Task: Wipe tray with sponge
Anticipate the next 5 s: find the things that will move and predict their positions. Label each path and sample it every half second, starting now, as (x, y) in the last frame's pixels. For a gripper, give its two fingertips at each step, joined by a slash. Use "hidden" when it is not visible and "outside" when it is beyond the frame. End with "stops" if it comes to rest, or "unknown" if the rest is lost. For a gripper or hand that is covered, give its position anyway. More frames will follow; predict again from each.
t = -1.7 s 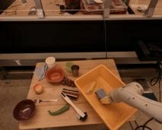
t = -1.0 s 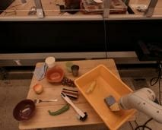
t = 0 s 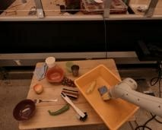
blue sponge: (105, 93) (107, 93) (110, 94) (113, 95) (106, 95) (105, 101) (110, 100) (110, 96) (104, 98) (106, 104) (111, 101)
robot's right gripper: (108, 93)/(108, 92) (108, 97)/(109, 96) (114, 100)/(115, 100) (116, 94)/(117, 93) (108, 93)/(109, 92) (108, 102)/(108, 102) (116, 101)/(117, 101) (113, 94)/(114, 93) (105, 94)/(106, 94) (109, 105)/(110, 104) (117, 102)/(118, 101)

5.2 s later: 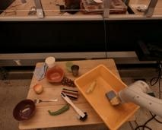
blue sponge: (112, 98) (108, 101) (104, 104) (110, 104) (106, 98) (102, 99) (104, 105) (109, 102) (108, 95) (101, 95) (104, 101)
robot's right gripper: (116, 97)/(117, 97) (108, 94)/(108, 93) (108, 103)/(109, 103) (115, 104)/(116, 103) (113, 94)/(113, 94) (104, 98)/(104, 97) (107, 105)/(107, 105) (114, 103)/(115, 102) (113, 93)/(114, 93) (103, 94)/(104, 93) (107, 101)/(108, 100)

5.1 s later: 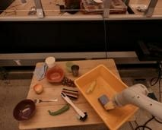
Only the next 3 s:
blue sponge: (105, 102) (112, 98) (108, 101) (104, 103) (108, 104) (108, 100) (104, 93)
robot's right gripper: (109, 102)/(110, 101) (116, 98)/(116, 98) (110, 93)/(111, 93) (107, 100)/(108, 99) (112, 107)/(112, 106) (114, 97)/(115, 96) (107, 92)/(108, 91)

